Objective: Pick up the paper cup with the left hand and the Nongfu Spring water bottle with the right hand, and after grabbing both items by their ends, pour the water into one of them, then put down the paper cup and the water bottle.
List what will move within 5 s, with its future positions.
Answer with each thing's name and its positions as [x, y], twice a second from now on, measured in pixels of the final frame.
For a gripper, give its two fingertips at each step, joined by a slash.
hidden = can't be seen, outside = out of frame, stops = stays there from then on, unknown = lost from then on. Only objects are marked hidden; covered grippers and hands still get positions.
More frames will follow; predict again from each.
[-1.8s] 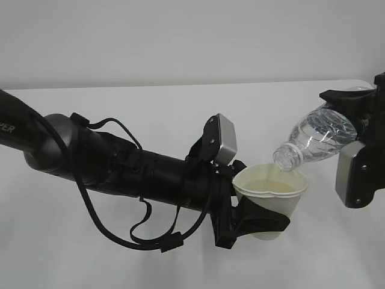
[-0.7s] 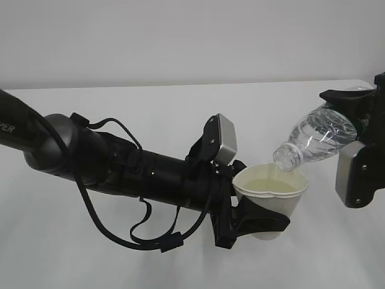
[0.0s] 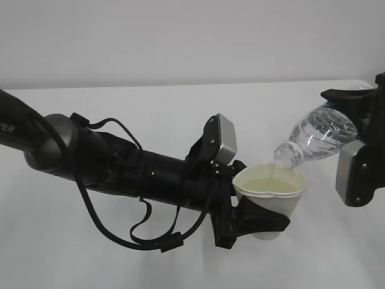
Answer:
white paper cup: [269, 199] [270, 199] [270, 199] [270, 199] [269, 196] [269, 192] [269, 186] [269, 183] [269, 182] [269, 180] [268, 175]
clear water bottle with green label: [330, 127] [330, 127] [330, 123] [331, 119] [331, 113] [338, 96] [352, 70] [357, 67] [358, 79] [353, 94] [337, 105]
robot's left gripper: [275, 192]/[283, 216] [275, 192]/[283, 216] [275, 192]/[283, 216] [275, 193]/[282, 215] [275, 190]/[283, 212] [274, 186]/[283, 207] [274, 179]/[284, 198] [274, 177]/[284, 196] [274, 176]/[284, 194] [273, 173]/[284, 190] [272, 169]/[284, 186]
robot's right gripper: [324, 121]/[327, 95] [323, 122]/[326, 96] [322, 122]/[326, 96] [319, 120]/[328, 95] [318, 114]/[329, 89] [317, 102]/[332, 78] [321, 83]/[343, 64] [325, 80]/[348, 68] [332, 93]/[354, 87] [324, 112]/[344, 108] [311, 120]/[330, 117]

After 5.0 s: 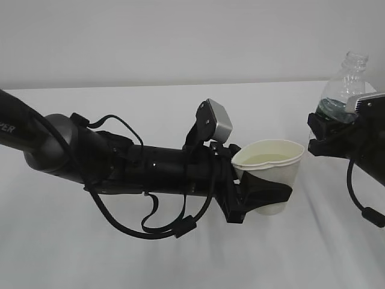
clear water bottle with green label: [338, 105] [325, 107] [315, 109] [310, 112] [309, 114] [308, 115] [306, 117] [305, 121] stops
robot's right gripper: [312, 120]/[331, 116] [301, 124]/[318, 121] [293, 120]/[309, 116] [289, 123]/[304, 120] [287, 125]/[304, 121] [281, 126]/[306, 120] [285, 120]/[312, 114] [291, 133]/[318, 127] [301, 145]/[331, 139] [318, 141]/[350, 137] [335, 137]/[370, 128]

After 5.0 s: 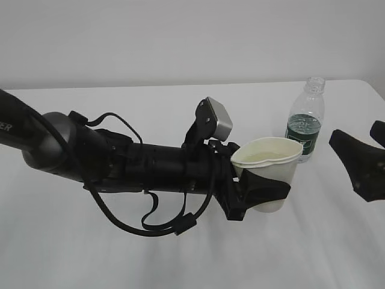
white paper cup: [267, 172] [243, 156] [194, 154] [171, 161] [145, 158] [116, 140] [89, 131] [82, 129] [89, 132] [93, 141] [89, 143]
robot's left gripper: [270, 167]/[282, 184] [246, 153]/[256, 166] [201, 152]/[209, 163] [178, 163]/[189, 175] [151, 145]/[165, 154] [115, 136]/[133, 141] [80, 132]/[100, 133] [78, 137]/[98, 137] [85, 137]/[104, 136] [87, 144]/[106, 144] [85, 145]/[109, 145]
robot's right gripper: [336, 139]/[371, 130] [338, 152]/[373, 143] [338, 153]/[373, 143] [337, 153]/[372, 143] [335, 156]/[371, 145] [331, 159]/[366, 147] [331, 160]/[366, 147] [325, 164]/[360, 150] [325, 165]/[359, 150] [322, 167]/[356, 151] [322, 167]/[356, 151]

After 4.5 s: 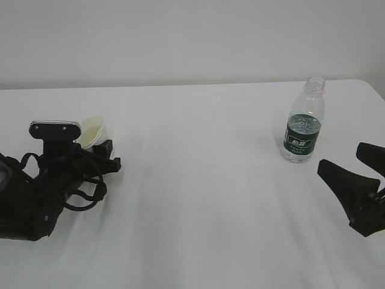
white paper cup: [93, 141] [89, 143] [86, 144] stops
robot's left gripper: [87, 145]/[106, 144] [84, 145]/[109, 145] [70, 149]/[103, 147] [67, 151]/[101, 151] [49, 158]/[85, 157] [36, 199]/[67, 198] [7, 236]/[38, 232] outside/[23, 220] [10, 193]/[37, 185] [19, 153]/[45, 146] [13, 130]/[40, 124]
robot's right gripper: [322, 167]/[356, 151] [322, 167]/[356, 151] [322, 169]/[356, 153] [322, 169]/[356, 153] [322, 165]/[355, 149] [322, 167]/[355, 152] [321, 172]/[354, 157] [321, 173]/[354, 158] [321, 173]/[354, 158] [325, 158]/[358, 145] [322, 129]/[355, 118]

